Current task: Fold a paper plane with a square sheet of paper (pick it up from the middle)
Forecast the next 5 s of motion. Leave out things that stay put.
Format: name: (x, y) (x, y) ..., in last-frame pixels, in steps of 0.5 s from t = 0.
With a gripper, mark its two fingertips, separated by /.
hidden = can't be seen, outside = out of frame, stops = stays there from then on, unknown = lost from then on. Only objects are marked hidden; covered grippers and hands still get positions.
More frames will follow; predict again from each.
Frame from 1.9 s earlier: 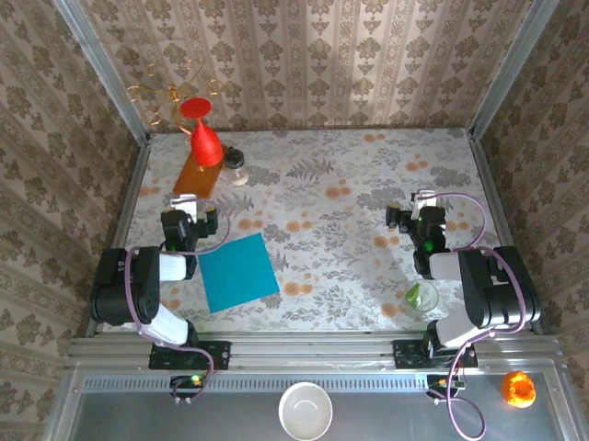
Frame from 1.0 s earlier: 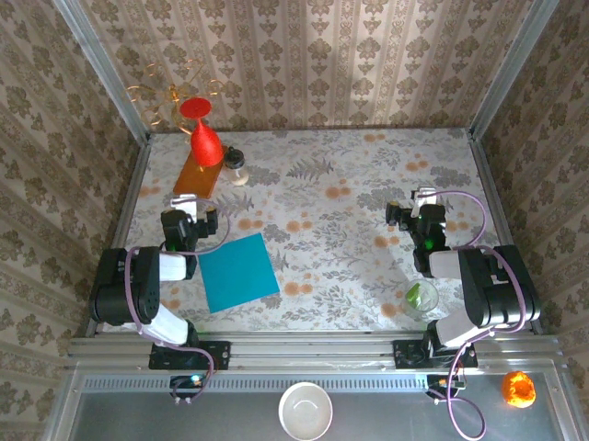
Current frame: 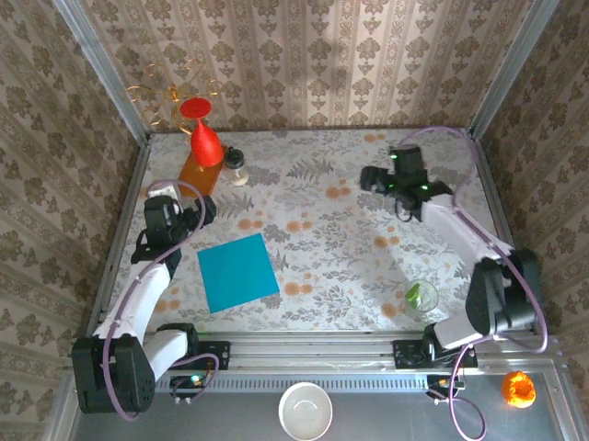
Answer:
blue square paper sheet: (237, 272) (237, 272) (237, 272) (249, 266) (286, 248) (314, 233) (314, 233) (313, 231) (311, 230) (305, 231) (299, 231)
robot's left gripper: (177, 212)/(207, 200) (191, 236)/(214, 219) (182, 239)/(203, 218) (184, 240)/(205, 219) (209, 230)/(234, 215) (264, 222)/(282, 217) (292, 229)/(297, 228) (292, 232)/(296, 231) (294, 231)/(298, 229) (292, 229)/(307, 217) (291, 229)/(305, 220)
robot's right gripper: (369, 175)/(400, 180) (280, 234)/(305, 224) (245, 257)/(258, 250) (248, 258)/(260, 252) (311, 229)/(324, 227) (325, 221)/(337, 220) (338, 225)/(345, 226) (337, 228)/(343, 230) (329, 227)/(335, 228) (322, 225)/(328, 227) (307, 231)/(312, 233)

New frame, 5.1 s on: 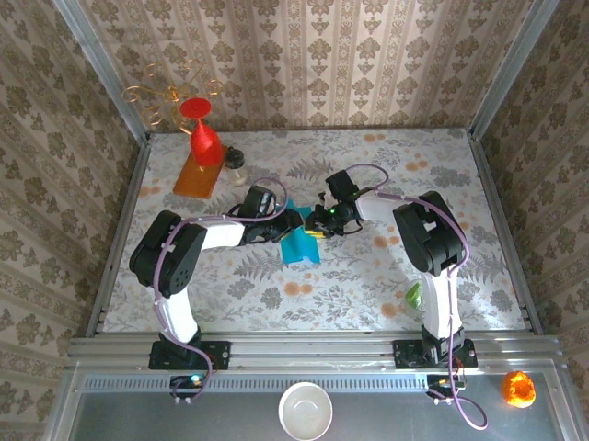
blue square paper sheet: (298, 232) (294, 216) (305, 204) (306, 204) (314, 202) (332, 201) (325, 218) (317, 231) stops
robot's left gripper: (291, 230)/(302, 223) (292, 212)/(297, 208) (302, 199)/(305, 196) (301, 200)/(303, 196) (295, 202)/(301, 194) (259, 215)/(274, 197) (271, 224)/(287, 210) (296, 232)/(314, 225) (298, 235)/(310, 231) stops
robot's right gripper: (307, 230)/(313, 232) (326, 203)/(340, 211) (313, 199)/(322, 207) (314, 197)/(319, 202) (319, 201)/(320, 201) (344, 185)/(345, 185) (317, 216)/(317, 216) (324, 226)/(324, 227) (321, 224)/(324, 227) (344, 209)/(351, 213) (346, 215)/(354, 219)

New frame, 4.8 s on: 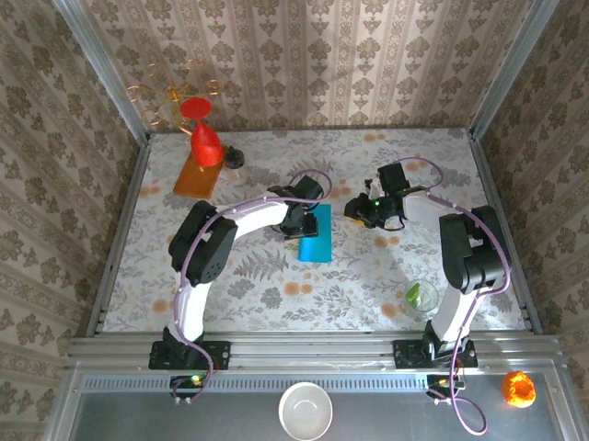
robot's right gripper: (346, 215)/(353, 219) (347, 215)/(355, 219) (347, 215)/(354, 219) (346, 215)/(354, 219) (330, 225)/(334, 227) (323, 237)/(325, 238) (324, 238)/(326, 239) (323, 238)/(325, 239) (325, 225)/(330, 227) (332, 218)/(337, 220) (332, 217)/(337, 220)

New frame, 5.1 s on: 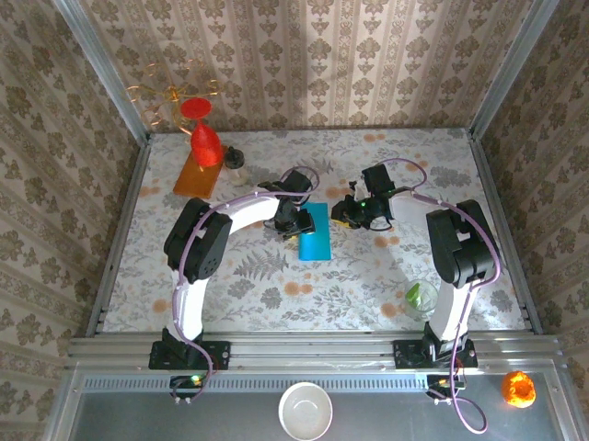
robot's left gripper: (297, 238)/(309, 234) (297, 239)/(309, 235) (297, 239)/(310, 235) (292, 230)/(305, 227) (317, 227)/(317, 227) (321, 233)/(321, 233) (313, 236)/(313, 236) (290, 232)/(291, 231) (306, 229)/(307, 228) (292, 226)/(293, 226) (308, 222)/(308, 221)
robot's right gripper: (332, 218)/(337, 220) (325, 229)/(329, 231) (324, 235)/(327, 236) (327, 238)/(327, 238) stops

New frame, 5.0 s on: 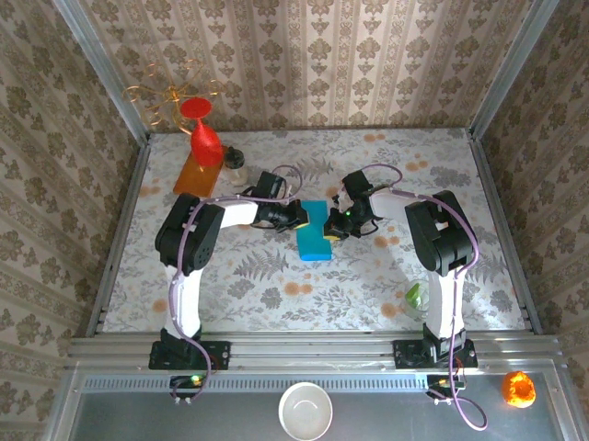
robot's left gripper: (307, 222)/(308, 221) (296, 217)/(297, 217) (306, 214)/(306, 213) (292, 206)/(293, 206) (306, 207)/(307, 207) (294, 203)/(295, 203) (312, 240)/(313, 240) (301, 247)/(302, 246) (308, 236)/(308, 236) (296, 244)/(297, 243) (307, 242)/(308, 242)

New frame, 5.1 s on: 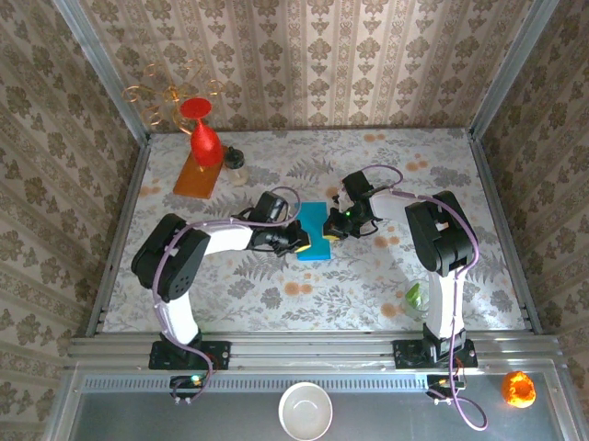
robot's left gripper: (309, 244)/(310, 244) (300, 257)/(300, 256) (288, 259)/(289, 259) (298, 230)/(302, 229) (303, 226)/(306, 224) (298, 228)/(301, 226) stops
robot's right gripper: (327, 240)/(328, 240) (327, 240)/(328, 240) (326, 238)/(327, 238) (329, 228)/(337, 232) (341, 248)/(351, 254) (330, 253)/(339, 258) (329, 255)/(334, 258) (326, 250)/(331, 252) (328, 249)/(333, 252) stops

